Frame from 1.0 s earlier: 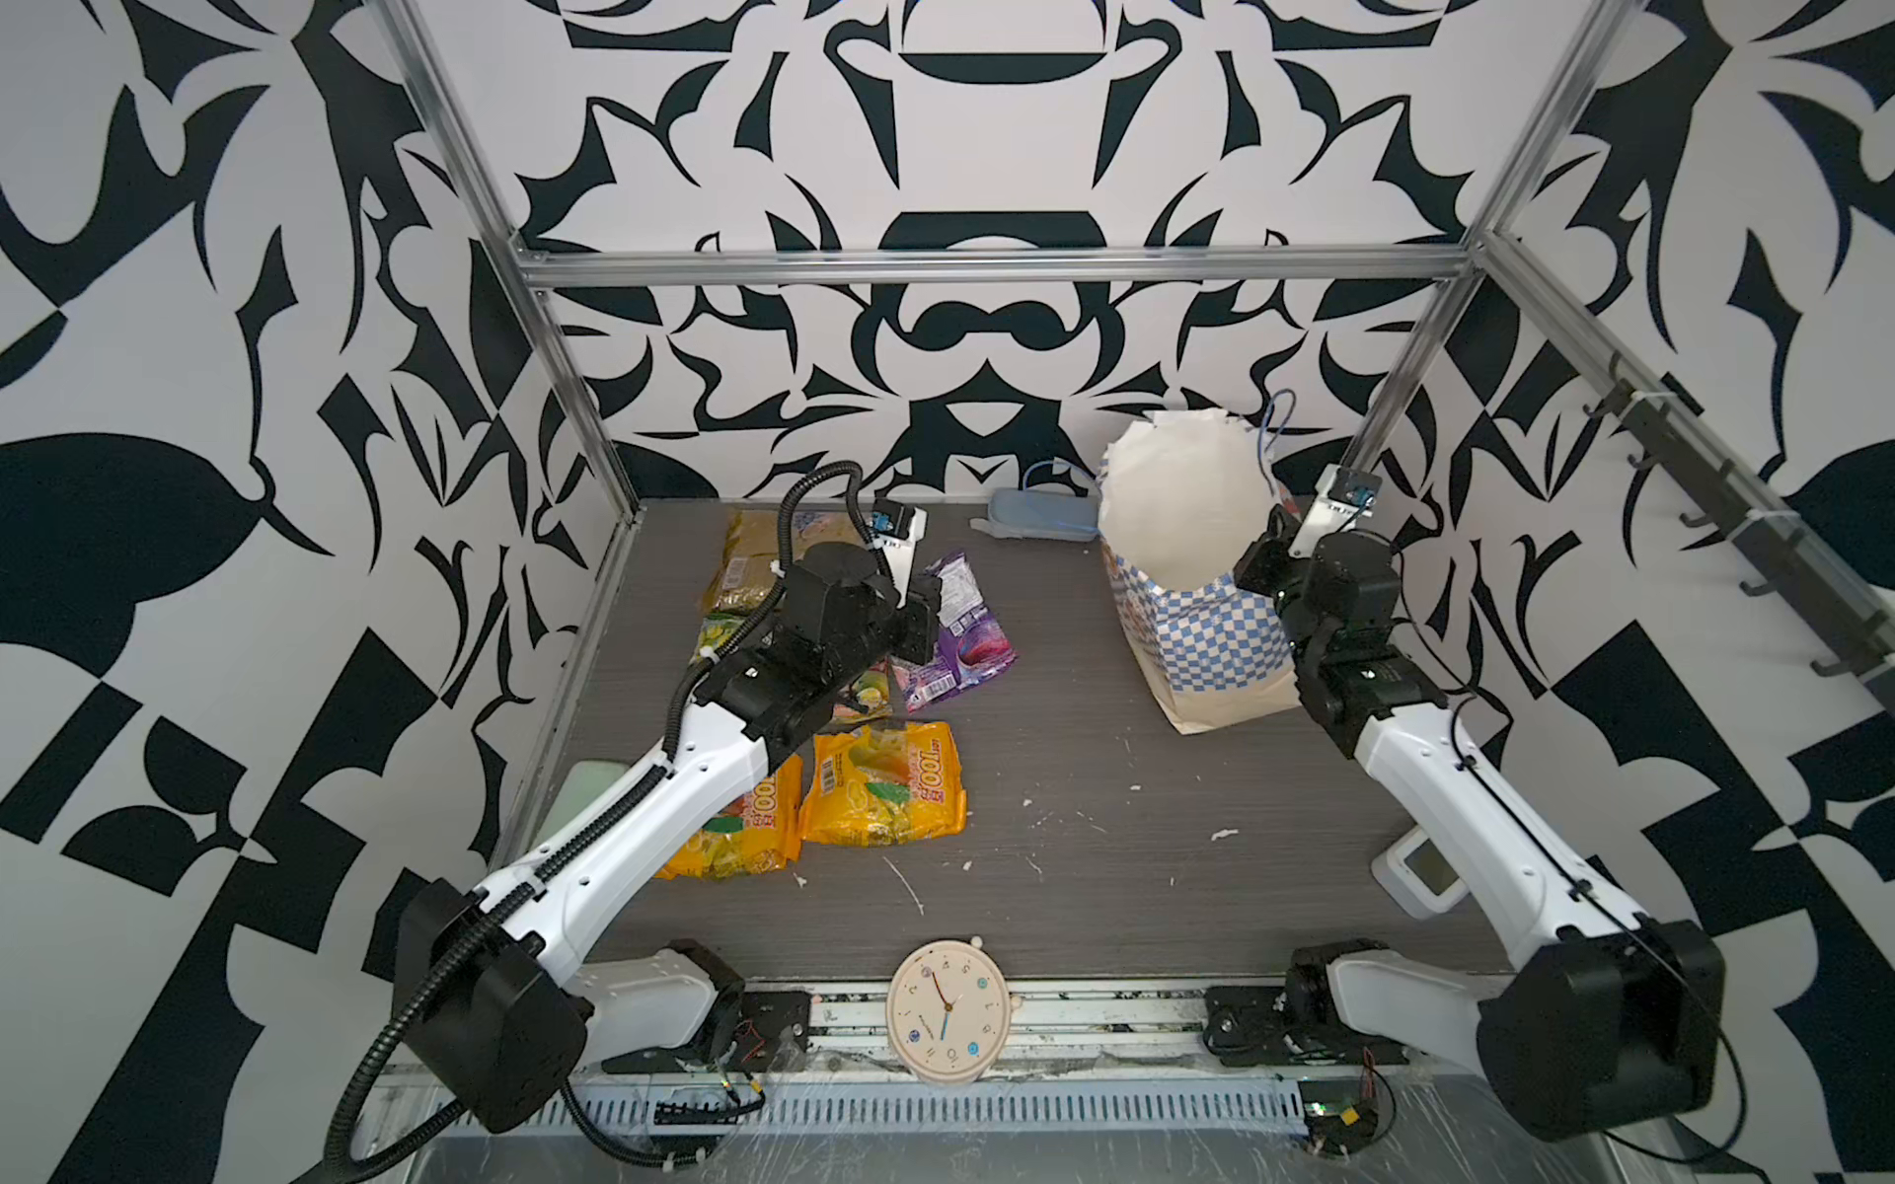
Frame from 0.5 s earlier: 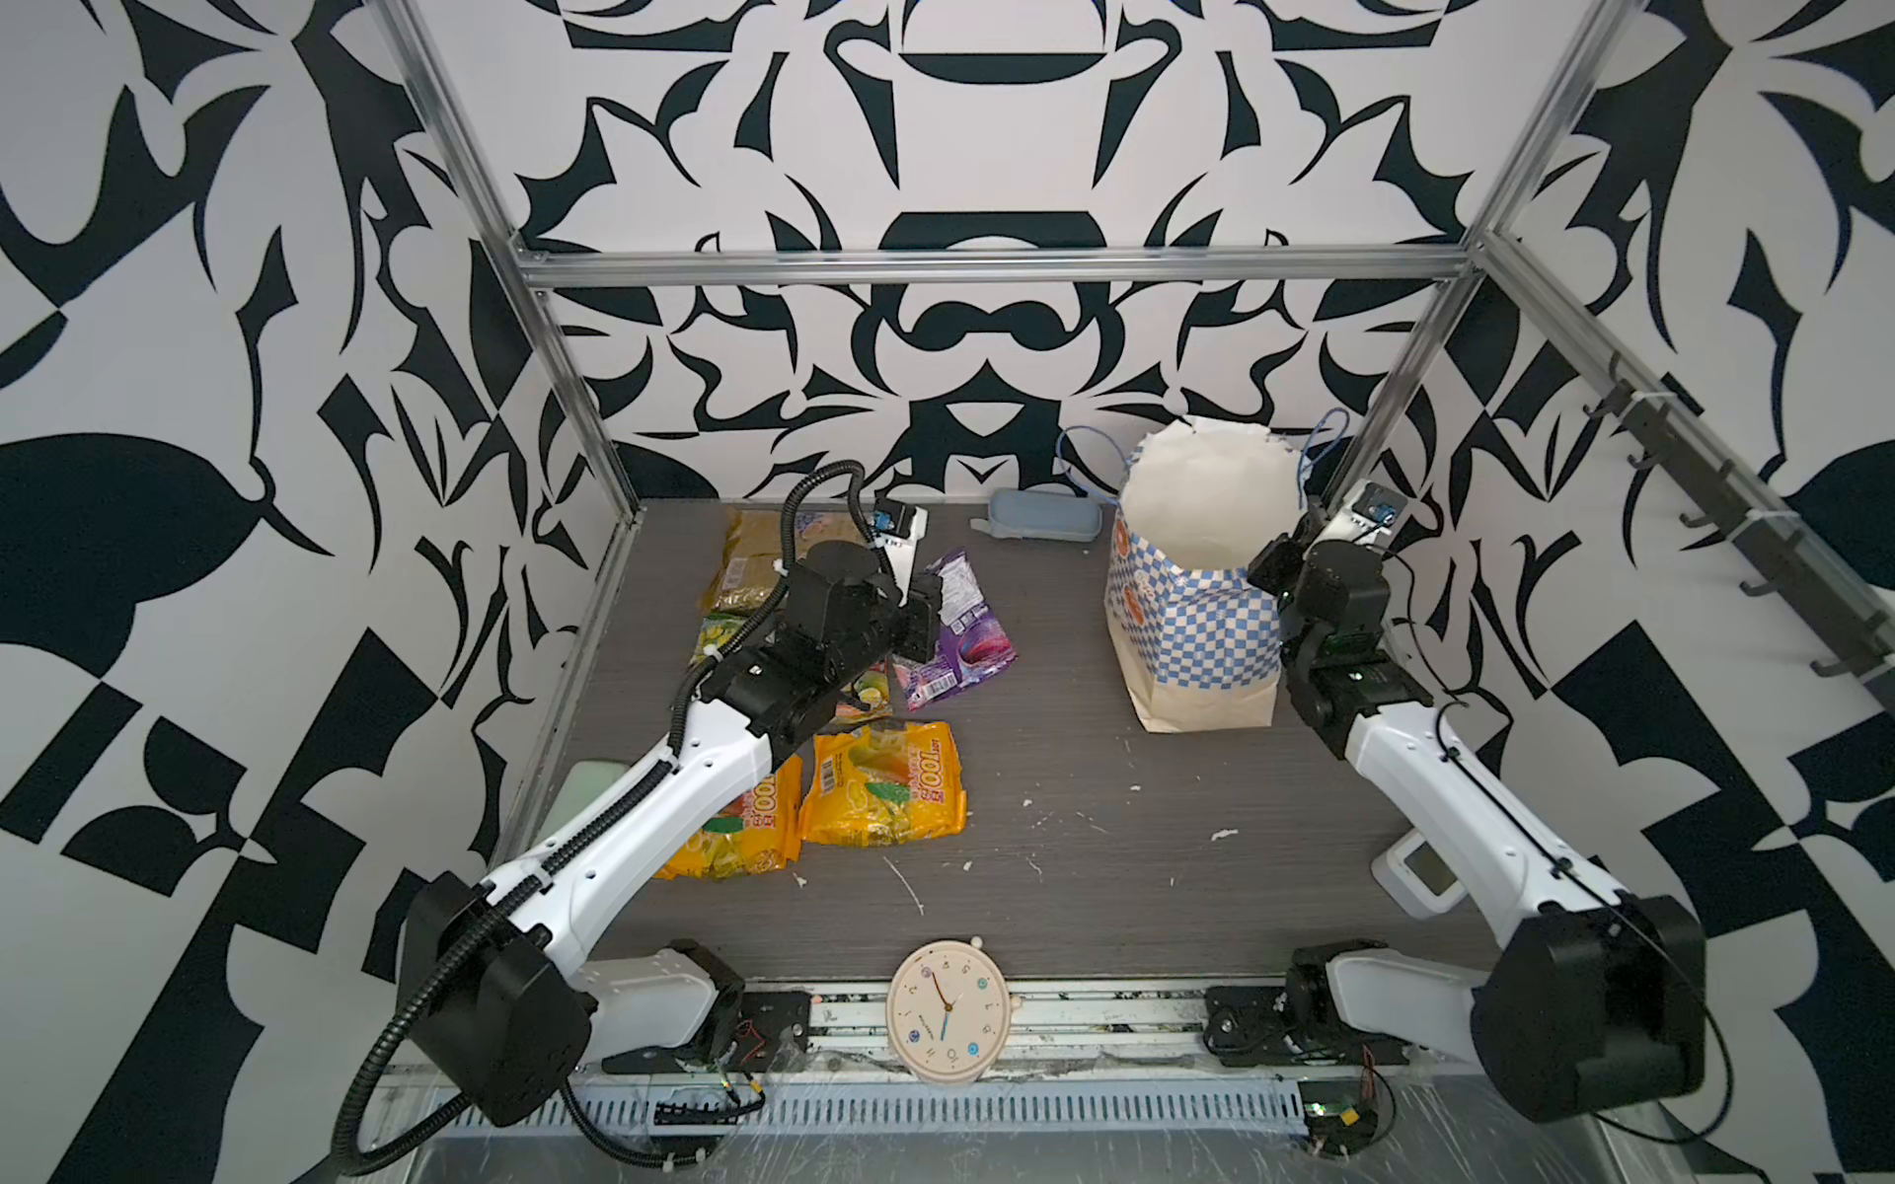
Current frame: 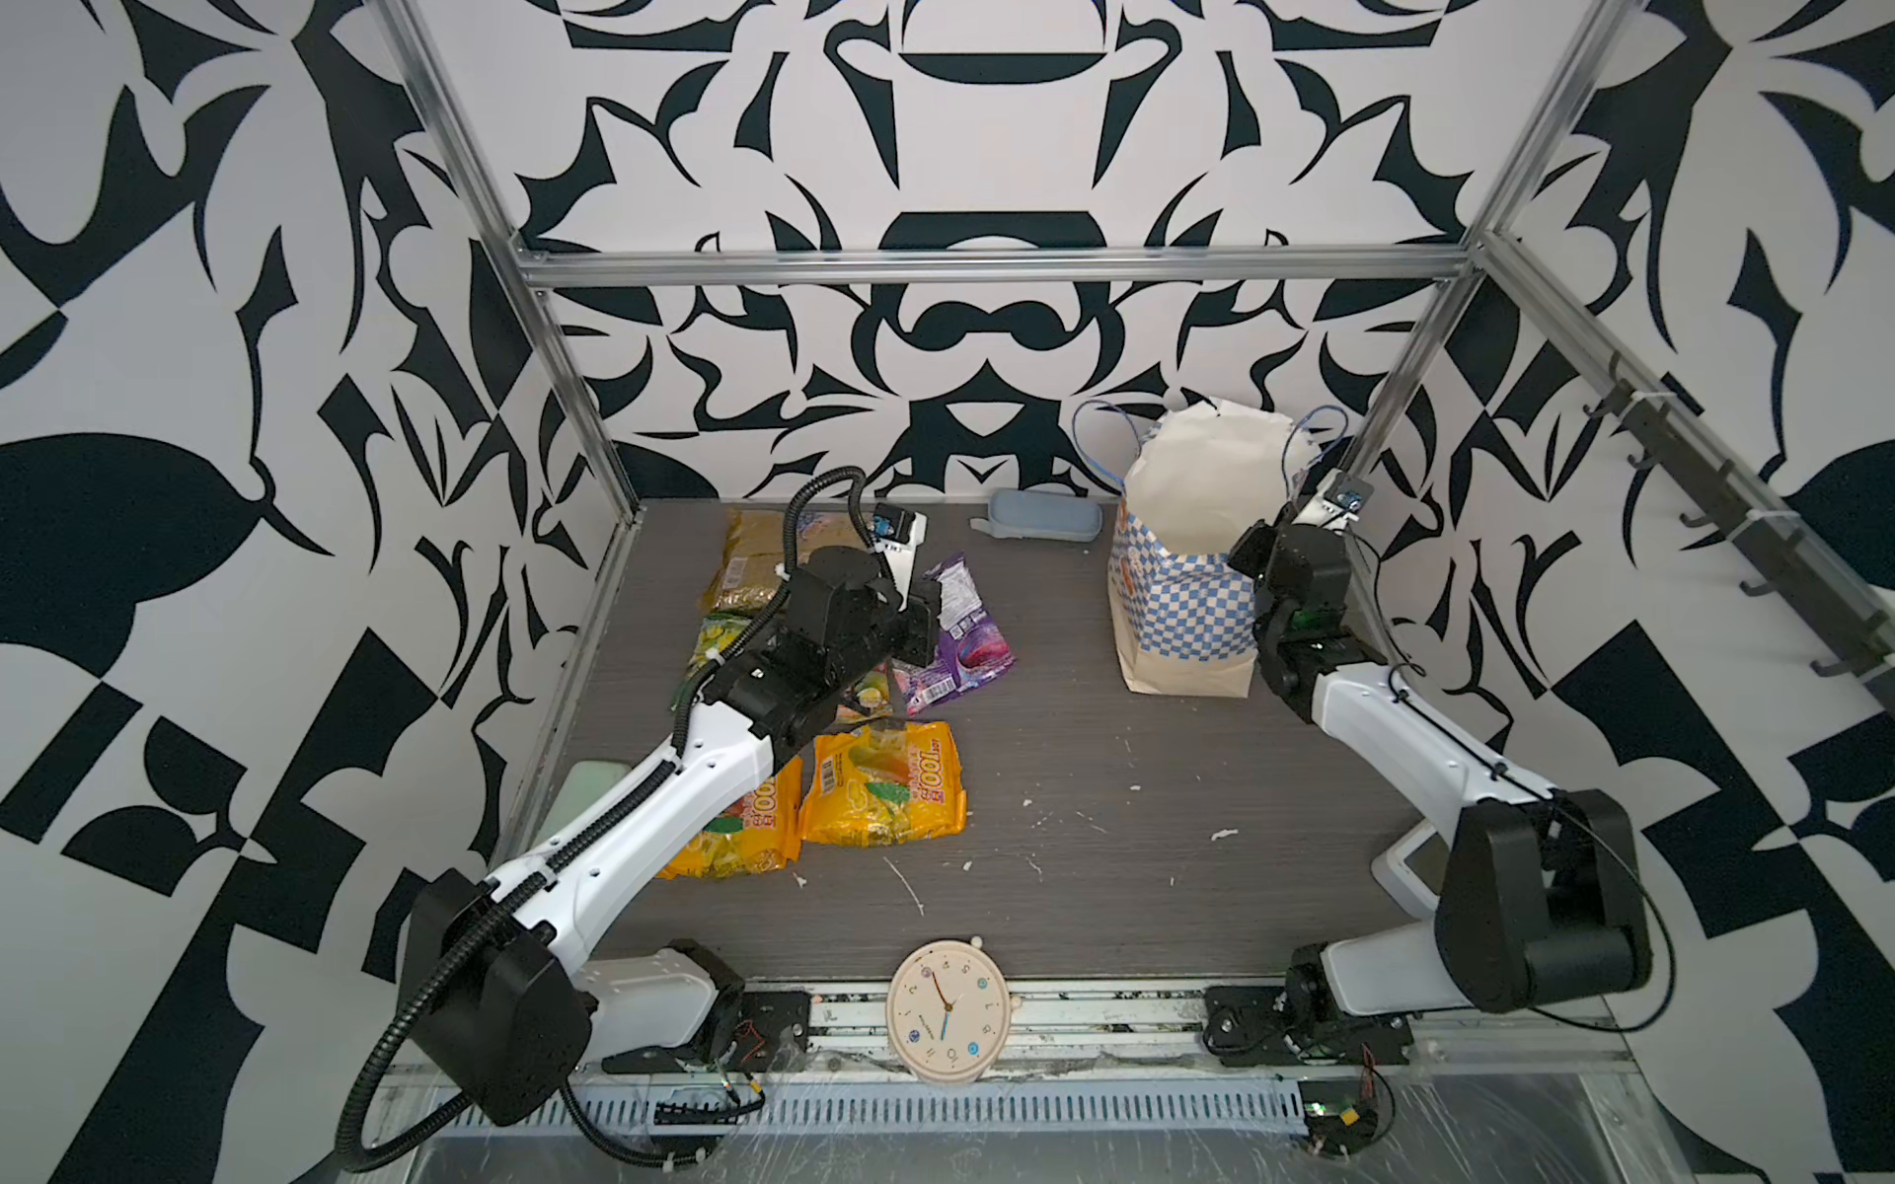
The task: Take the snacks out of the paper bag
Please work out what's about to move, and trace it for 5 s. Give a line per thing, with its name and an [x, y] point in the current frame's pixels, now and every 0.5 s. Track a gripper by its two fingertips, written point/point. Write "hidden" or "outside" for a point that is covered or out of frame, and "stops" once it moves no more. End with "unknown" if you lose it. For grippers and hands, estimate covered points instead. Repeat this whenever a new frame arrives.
left gripper: [921, 633]/[936, 616] [923, 631]/[938, 613] [927, 584]/[941, 567] [929, 578]/[946, 560] [932, 584]/[950, 569] [936, 605]/[953, 590] [945, 607]/[965, 592] [987, 615]/[1009, 601] [981, 627]/[1003, 613] [968, 648]/[988, 635] [927, 616]/[955, 597]
right gripper: [1232, 551]/[1243, 562] [1236, 537]/[1265, 502] [1259, 511]/[1289, 453] [1287, 601]/[1303, 542] [1240, 665]/[1280, 643] [1157, 716]/[1199, 693] [1145, 710]/[1186, 693] [1145, 703]/[1184, 690] [1150, 699]/[1191, 688] [1152, 694]/[1193, 687] [1186, 673]/[1237, 672]

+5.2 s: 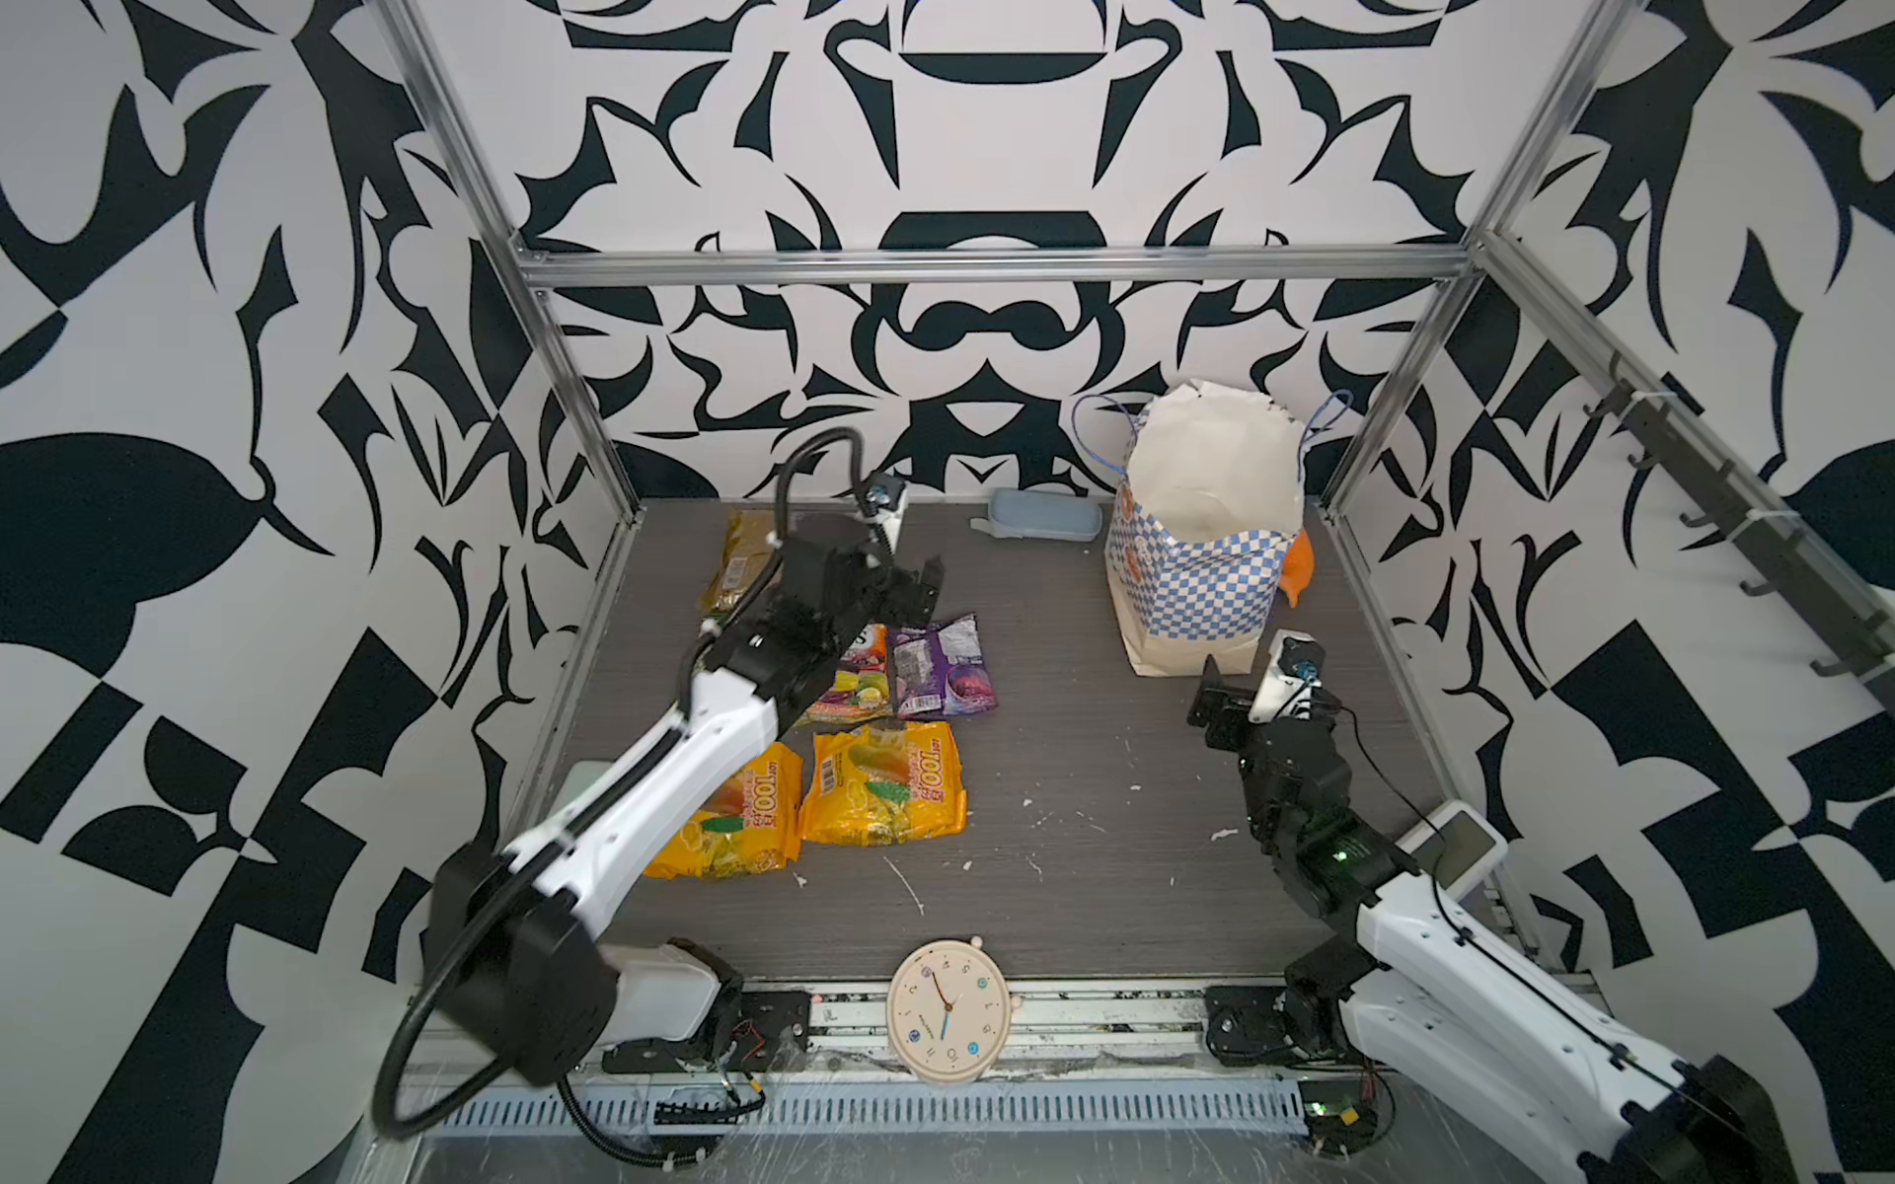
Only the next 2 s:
left gripper: [903, 592]/[936, 568] [691, 671]/[789, 668] [642, 719]/[739, 708] [657, 678]/[753, 678] [657, 657]/[755, 657]
right gripper: [1208, 660]/[1264, 663] [1218, 690]/[1322, 697] [1220, 702]/[1322, 710] [1204, 693]/[1299, 695] [1202, 678]/[1294, 681]

